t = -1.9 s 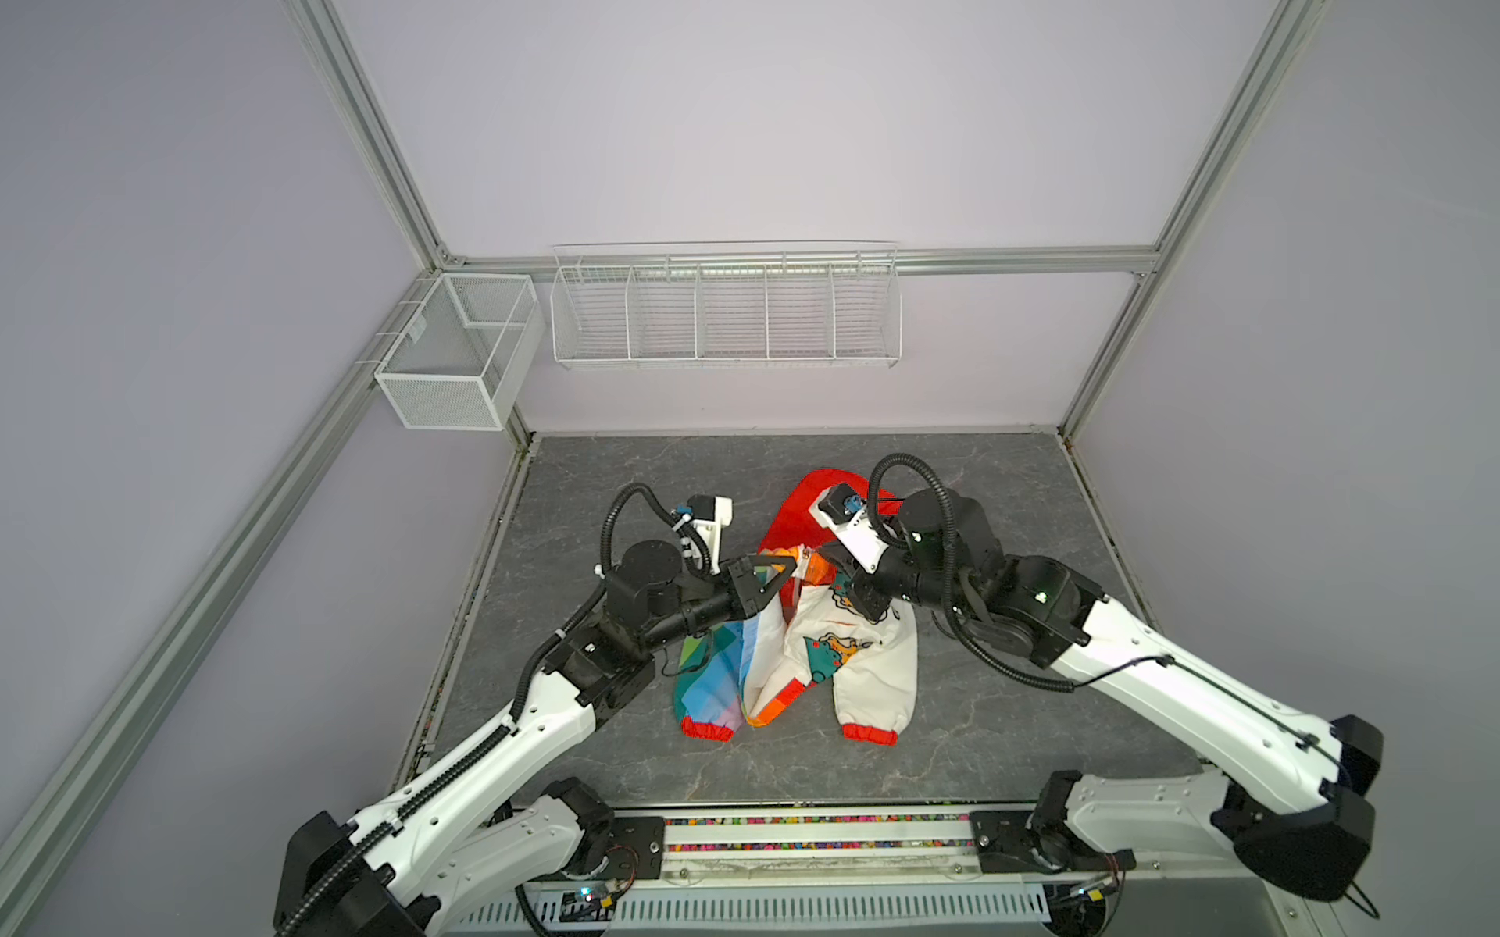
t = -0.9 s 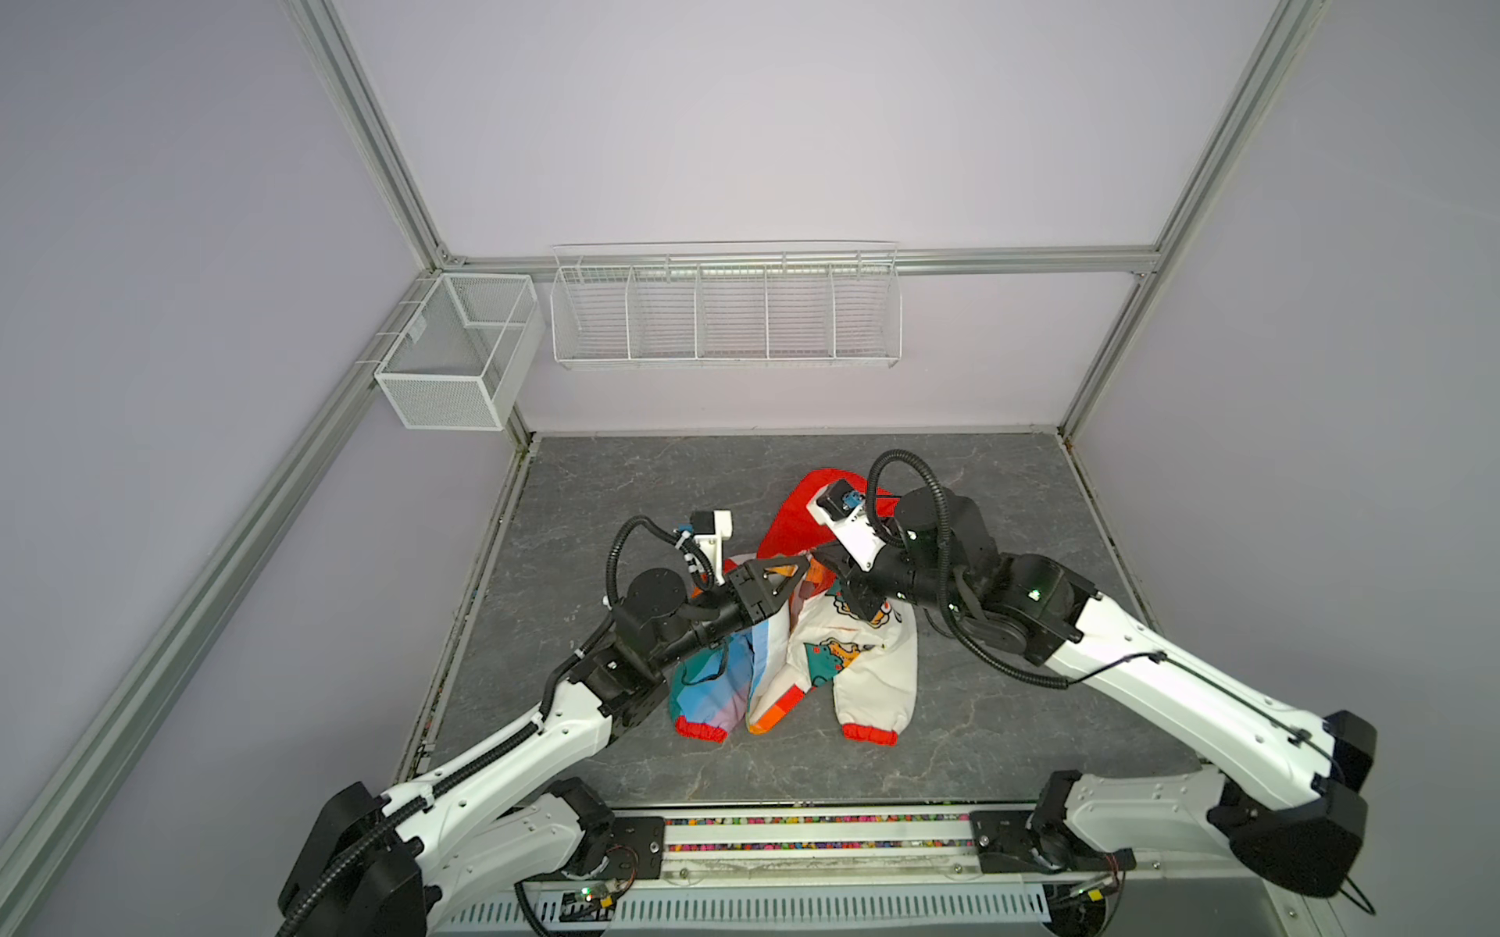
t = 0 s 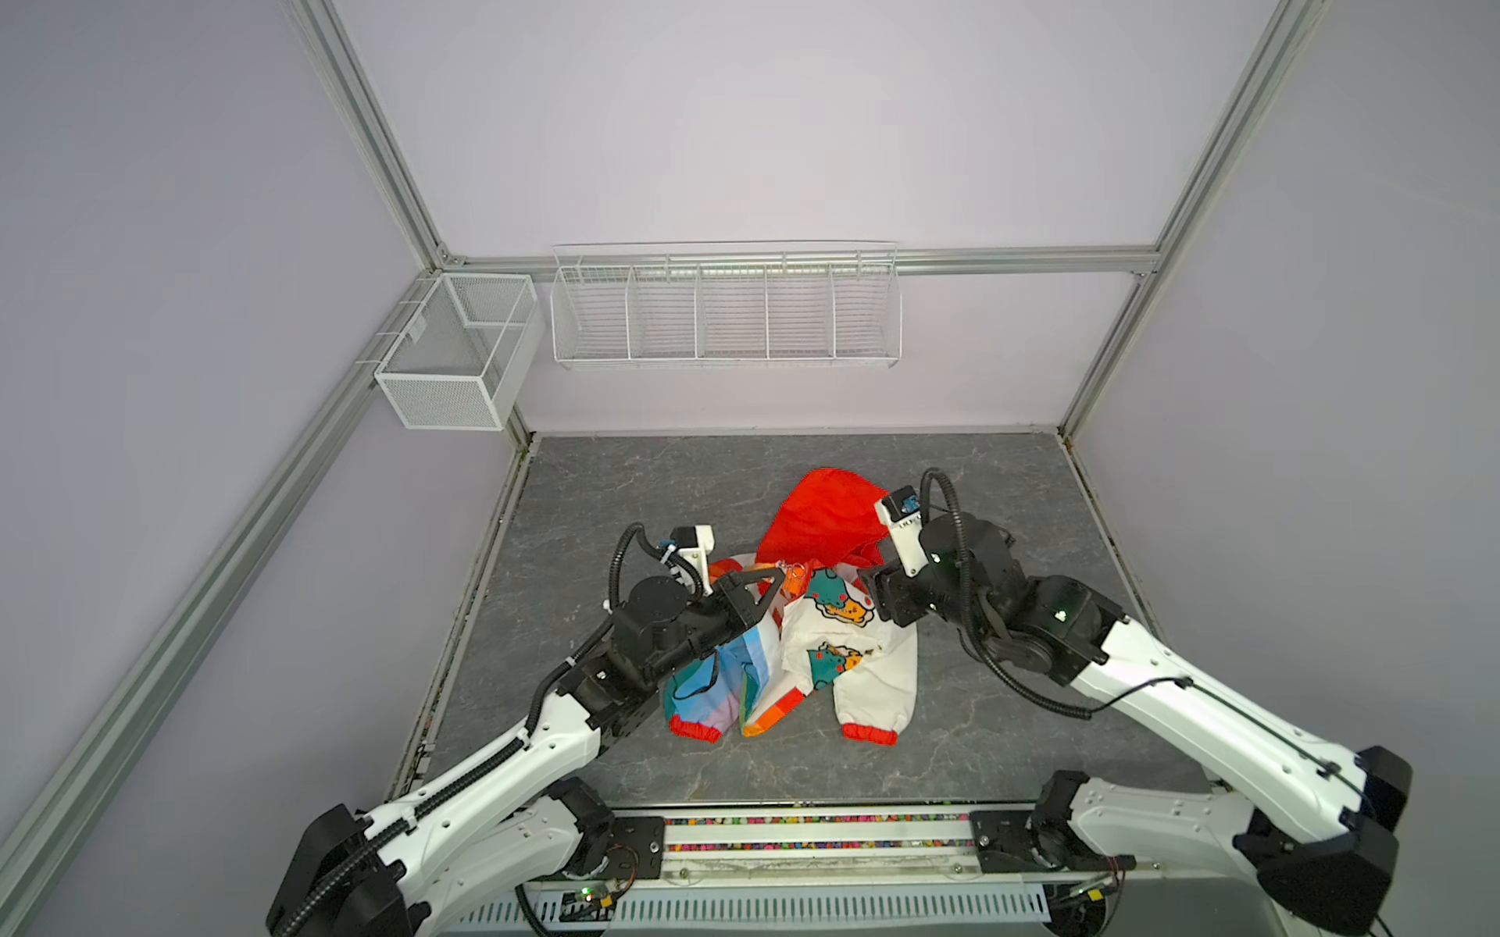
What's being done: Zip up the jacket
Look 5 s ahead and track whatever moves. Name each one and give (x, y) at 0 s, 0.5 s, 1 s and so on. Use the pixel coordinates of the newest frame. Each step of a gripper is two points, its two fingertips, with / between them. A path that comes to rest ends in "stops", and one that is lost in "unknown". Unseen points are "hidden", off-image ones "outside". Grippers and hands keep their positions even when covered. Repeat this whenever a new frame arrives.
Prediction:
colorful jacket with red hood: (802, 616) (802, 616) (796, 613) (748, 591) (689, 579) (689, 579) (689, 579) (689, 579) (708, 579) (762, 576) (821, 575)
left gripper: (780, 569)/(783, 576) (768, 593)/(770, 600) (760, 603)/(762, 610) (740, 605)/(743, 612) (708, 595)/(710, 602) (713, 609)/(714, 618) (716, 620)/(716, 629) (716, 626)/(716, 635) (714, 632)/(714, 641) (711, 631)/(711, 639) (710, 614)/(710, 621)
right gripper: (872, 574)/(879, 590) (885, 642)/(890, 661) (852, 661)/(854, 677) (756, 632)/(759, 642) (716, 606)/(718, 616) (795, 530)/(798, 546) (822, 497)/(824, 513) (821, 503)/(823, 513) (855, 493)/(857, 500) (930, 480)/(933, 487) (1014, 487)/(1016, 494)

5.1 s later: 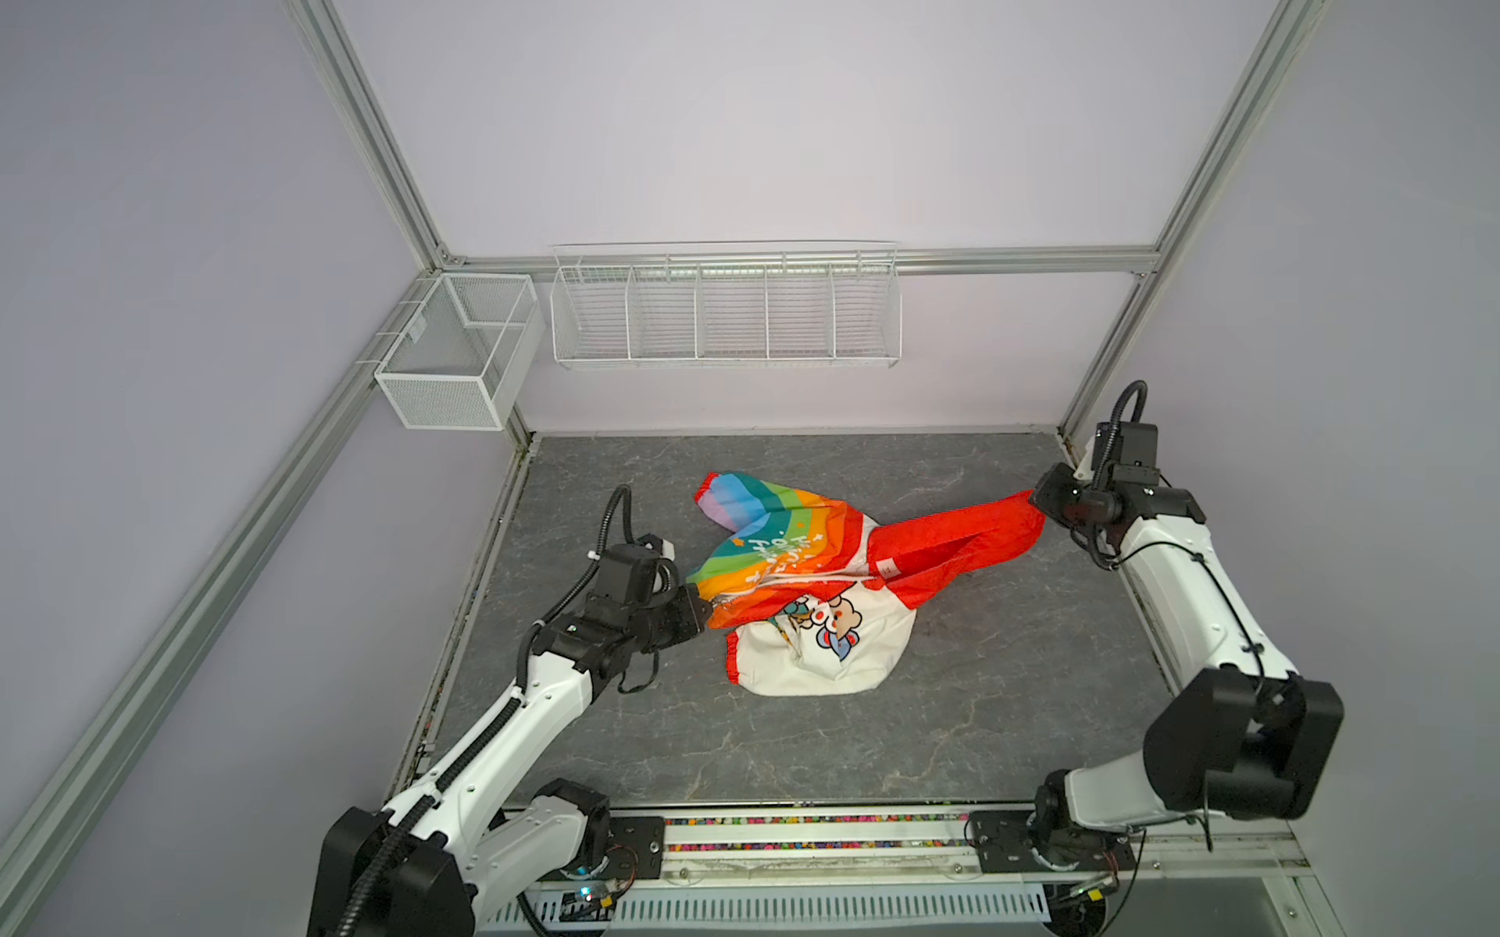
left gripper: (710, 607)/(710, 614) (722, 569)/(722, 576) (731, 593)/(731, 600) (731, 618)/(731, 625) stops
right gripper: (1034, 492)/(1036, 499) (1027, 522)/(1029, 529) (989, 511)/(996, 529) (886, 558)/(891, 574) (898, 553)/(900, 565) (872, 550)/(874, 562) (870, 536)/(872, 548) (930, 506)/(937, 522) (973, 558)/(970, 576) (1005, 574)/(1001, 588) (997, 564)/(997, 573)

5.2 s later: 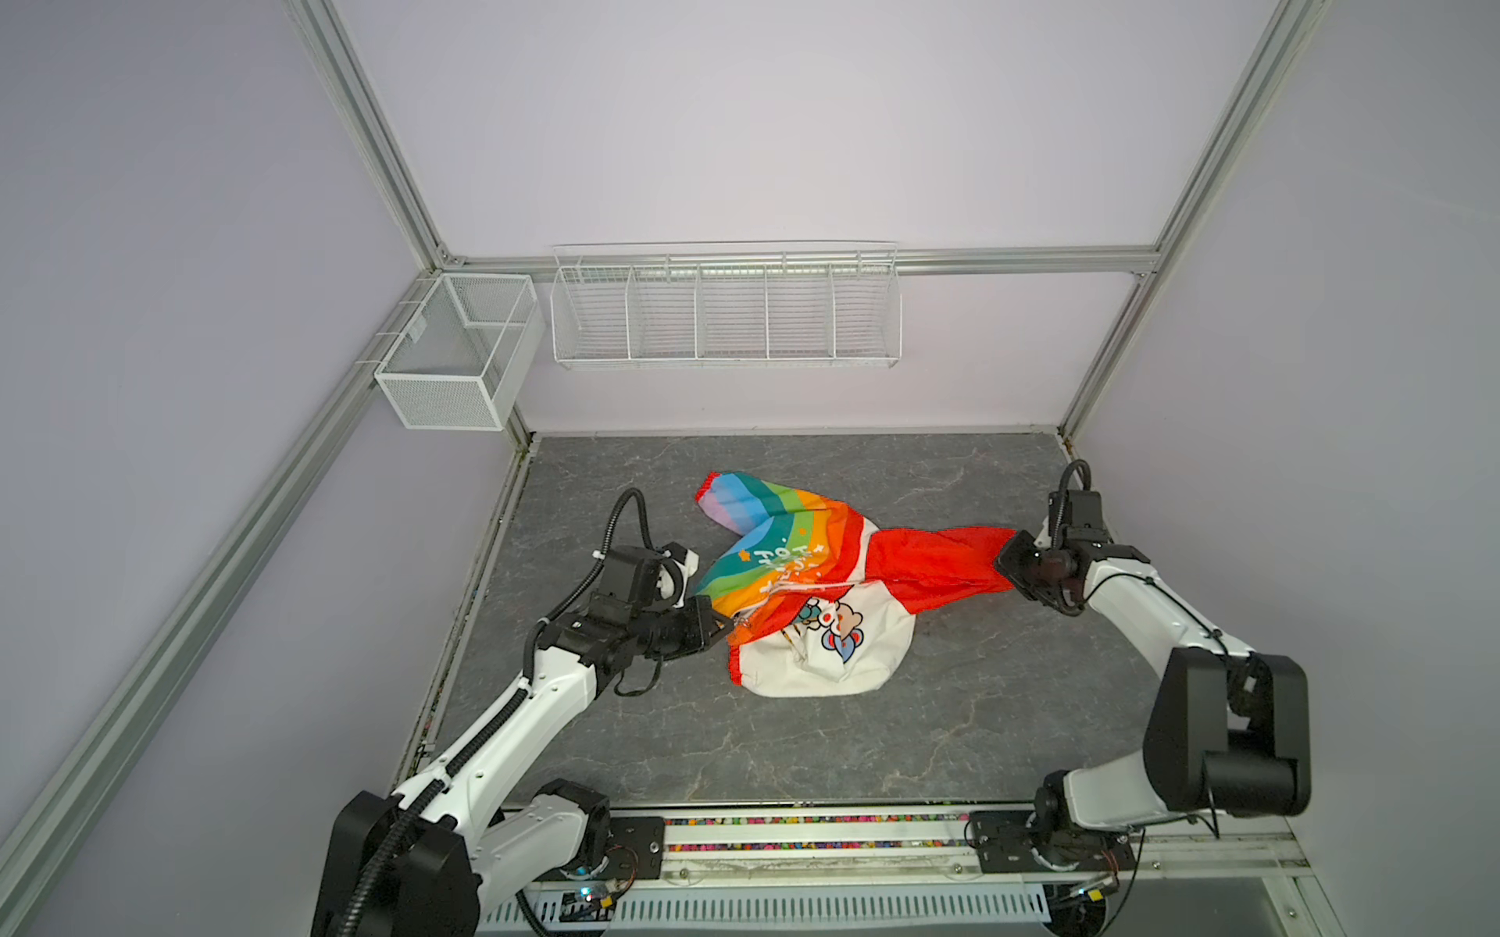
colorful jacket with red hood: (839, 579) (829, 587) (816, 597) (815, 600) (813, 600) (831, 595) (866, 594) stops
left gripper: (734, 618)/(734, 625) (724, 586)/(724, 594) (712, 546)/(712, 555) (717, 578)/(717, 587) (717, 604)/(717, 614) (715, 611)/(715, 618) (717, 613)/(717, 620) (721, 626)/(721, 633) (722, 634)/(722, 641) (724, 623)/(724, 630) (724, 621)/(724, 628)
right gripper: (994, 560)/(996, 567) (1030, 507)/(1033, 517) (1069, 447)/(1073, 461) (1012, 511)/(1016, 529) (961, 586)/(959, 602) (985, 540)/(987, 547) (1032, 495)/(1035, 502) (1028, 504)/(1034, 516) (992, 512)/(1000, 533) (860, 625)/(863, 644) (812, 664)/(816, 678)

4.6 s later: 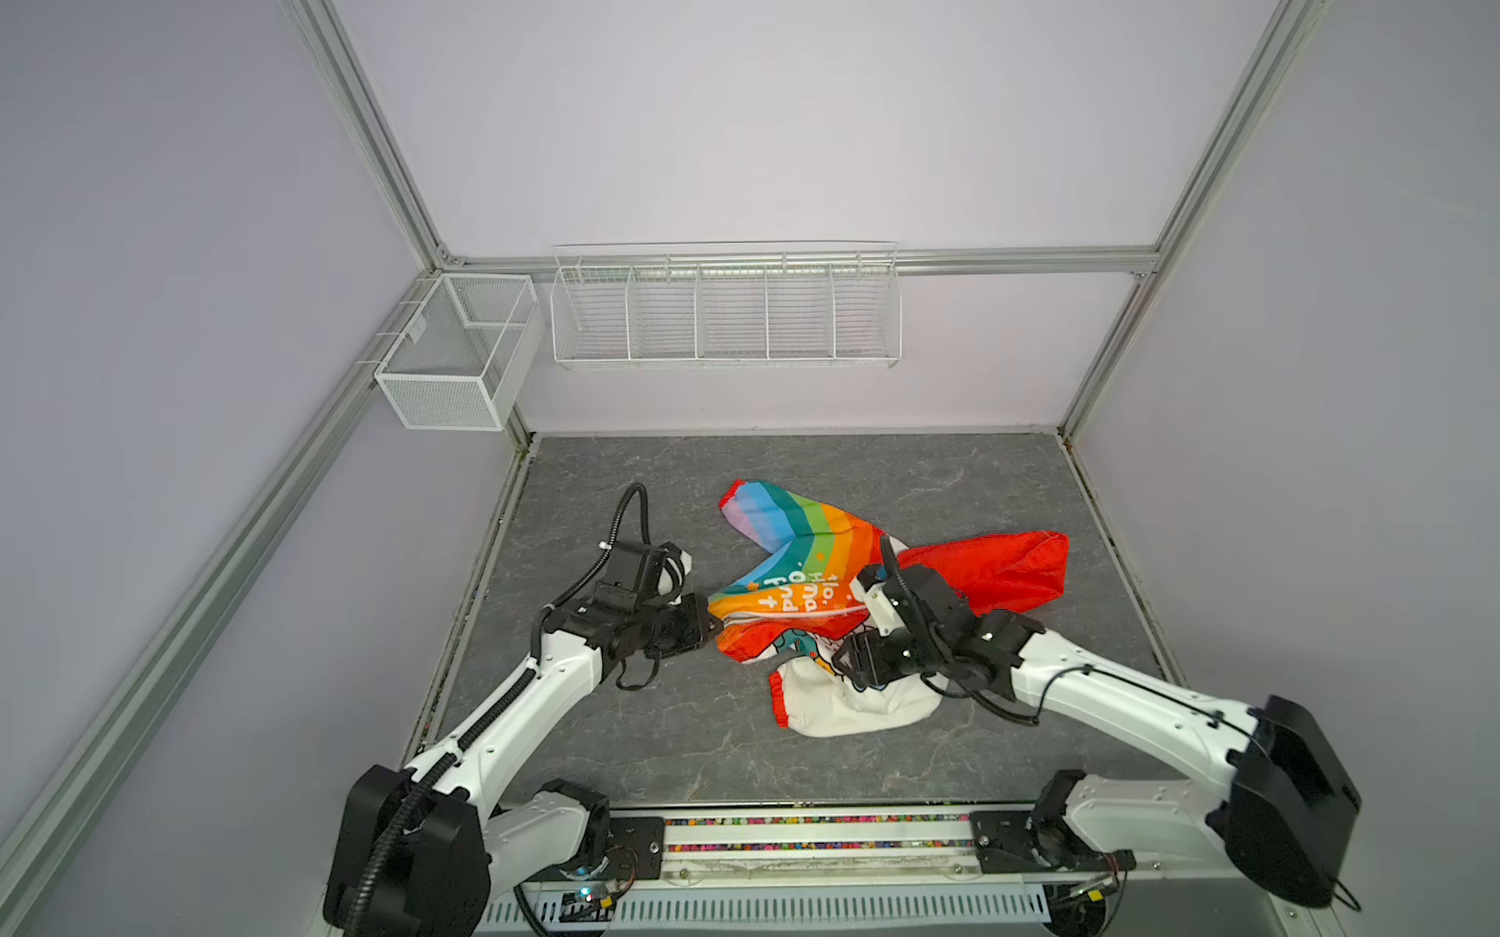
right gripper: (832, 651)/(834, 670) (807, 667)/(811, 680) (813, 646)/(818, 659) (861, 620)/(865, 633) (893, 602)/(895, 614) (890, 586)/(892, 597) (855, 576)/(860, 590) (762, 602)/(764, 614) (750, 595)/(752, 604) stops

